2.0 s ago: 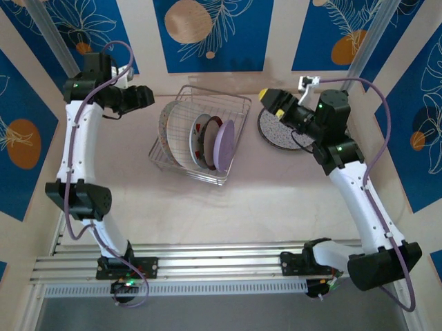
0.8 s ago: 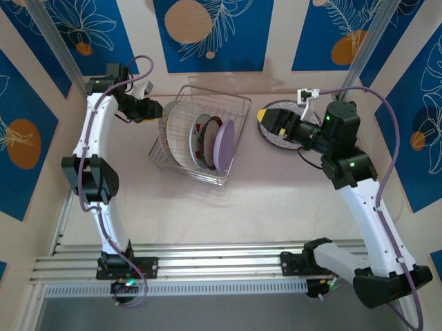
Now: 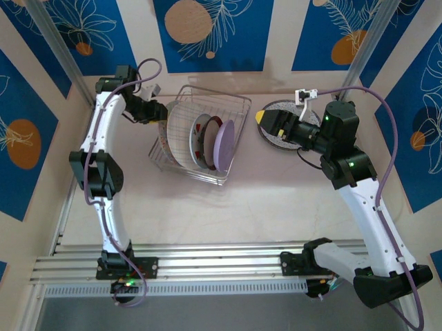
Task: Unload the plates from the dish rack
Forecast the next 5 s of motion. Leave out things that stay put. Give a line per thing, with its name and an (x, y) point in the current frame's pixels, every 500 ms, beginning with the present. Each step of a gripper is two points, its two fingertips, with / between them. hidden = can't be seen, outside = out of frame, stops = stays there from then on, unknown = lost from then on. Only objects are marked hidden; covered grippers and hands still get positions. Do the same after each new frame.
multicoloured patterned plate: (175, 134) (175, 134) (175, 133) (174, 128) (168, 124) (151, 116) (133, 109) (129, 98) (135, 86) (142, 74) (155, 71)
robot's left gripper: (162, 121)/(168, 120) (165, 122)/(165, 122) (166, 122)/(166, 122) (164, 117)/(164, 117) (158, 114)/(159, 114) (141, 108)/(142, 108) (113, 102)/(114, 102) (101, 100)/(102, 100) (107, 84)/(107, 84) (117, 84)/(118, 83) (126, 78)/(126, 77)
robot's right gripper: (257, 115)/(267, 119) (257, 115)/(267, 119) (257, 115)/(267, 119) (256, 115)/(267, 119) (256, 116)/(266, 120) (256, 116)/(266, 120) (257, 116)/(267, 121) (255, 119)/(265, 124) (231, 109)/(242, 121) (198, 87)/(207, 102) (186, 84)/(193, 100)

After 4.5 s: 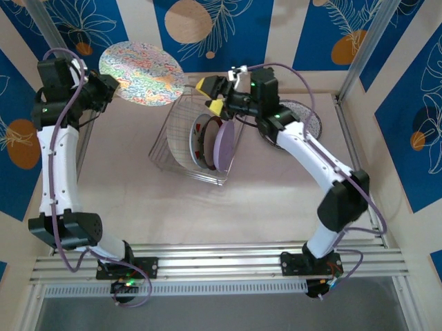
multicoloured patterned plate: (142, 74) (155, 71) (168, 69) (176, 70) (181, 72) (229, 67) (267, 74) (289, 97) (304, 115) (302, 120) (299, 123)
robot's left gripper: (118, 84)/(118, 83) (126, 78)/(127, 77) (144, 81)/(144, 80) (152, 83)/(153, 82) (154, 85)/(156, 78) (155, 89)/(161, 72) (159, 85)/(173, 72) (170, 84)/(190, 80) (178, 86)/(201, 88) (182, 89)/(206, 93) (180, 91)/(204, 96)
robot's right gripper: (198, 87)/(206, 103) (186, 84)/(193, 100) (190, 81)/(193, 91) (194, 81)/(195, 83) (200, 82)/(200, 83) (230, 81)/(230, 82) (291, 87)/(291, 89) (306, 112)/(306, 113) (312, 127)/(312, 128) (309, 133)/(309, 135) (305, 137)/(305, 139)

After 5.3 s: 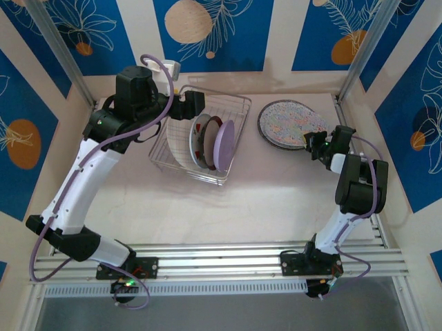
robot's left gripper: (179, 92)/(203, 97) (178, 93)/(202, 98) (178, 93)/(203, 98) (178, 94)/(203, 98) (178, 94)/(202, 99) (176, 94)/(201, 98) (175, 98)/(200, 102) (158, 100)/(183, 100) (153, 112)/(170, 109) (161, 120)/(173, 118) (167, 123)/(175, 121)
robot's right gripper: (304, 136)/(304, 137) (300, 129)/(301, 136) (300, 128)/(301, 141) (302, 129)/(303, 145) (302, 132)/(304, 148) (301, 134)/(304, 150) (301, 131)/(304, 148) (304, 95)/(310, 112) (261, 90)/(269, 99) (261, 101)/(269, 108) (259, 102)/(266, 109)

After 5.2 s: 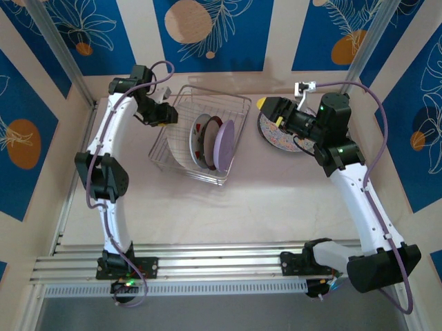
cream grid-patterned plate: (187, 136) (187, 136) (186, 136) (184, 132) (178, 124) (167, 111) (163, 91) (177, 75) (190, 72) (203, 69) (213, 68)
robot's left gripper: (168, 124)/(176, 123) (172, 125)/(178, 124) (174, 125)/(175, 125) (174, 124)/(175, 124) (166, 115)/(166, 115) (150, 105)/(151, 105) (144, 90)/(145, 90) (155, 79)/(156, 78) (169, 77)/(169, 76) (180, 74)/(181, 74) (189, 77)/(190, 77)
robot's right gripper: (258, 103)/(266, 110) (257, 104)/(265, 111) (256, 105)/(264, 112) (254, 105)/(262, 113) (253, 106)/(261, 113) (251, 106)/(259, 114) (240, 109)/(248, 118) (229, 101)/(236, 113) (224, 94)/(230, 108) (228, 88)/(231, 103) (231, 86)/(232, 94)

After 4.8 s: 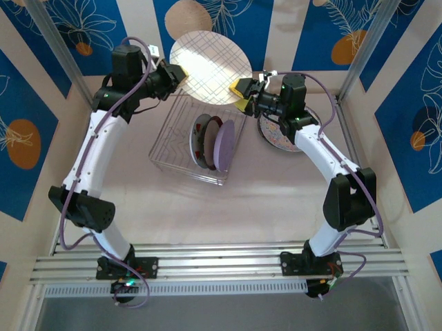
cream grid-patterned plate: (211, 68) (216, 69) (234, 70) (261, 70) (286, 84) (300, 111) (300, 123) (296, 126) (294, 126) stops
robot's left gripper: (187, 75)/(188, 75) (193, 80)/(193, 79) (191, 84)/(197, 73) (185, 87)/(196, 71) (170, 86)/(188, 77) (165, 82)/(185, 79) (167, 84)/(187, 84) (167, 87)/(187, 88) stops
robot's right gripper: (231, 86)/(232, 97) (232, 86)/(232, 90) (236, 85)/(236, 87) (262, 81)/(263, 82) (297, 98)/(297, 100) (306, 124)/(306, 125) (305, 134)/(305, 135) (302, 139)/(302, 140) (301, 132)/(301, 139) (303, 128)/(304, 140) (301, 137)/(305, 150)

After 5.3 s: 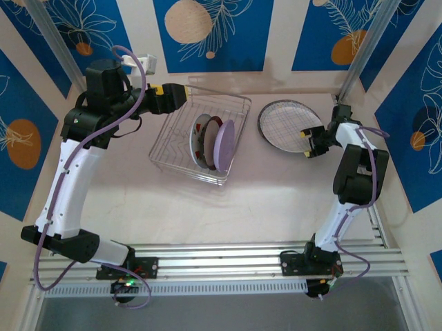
white plate with red fruit print: (203, 141) (203, 141) (203, 141) (203, 141) (203, 141) (203, 141) (202, 141) (202, 141) (202, 141) (199, 142) (195, 132)
robot's left gripper: (168, 90)/(187, 91) (168, 90)/(188, 91) (168, 95)/(189, 95) (169, 111)/(189, 109) (180, 125)/(196, 124) (187, 130)/(197, 129) (192, 133)/(199, 133) (193, 134)/(196, 134) (193, 134)/(195, 134) (190, 134)/(192, 134) (184, 121)/(186, 122)
robot's right gripper: (301, 138)/(305, 151) (299, 136)/(303, 150) (298, 136)/(303, 151) (304, 103)/(311, 119) (273, 93)/(281, 102) (273, 110)/(281, 117) (273, 111)/(280, 118) (271, 113)/(279, 121) (271, 114)/(278, 122) stops

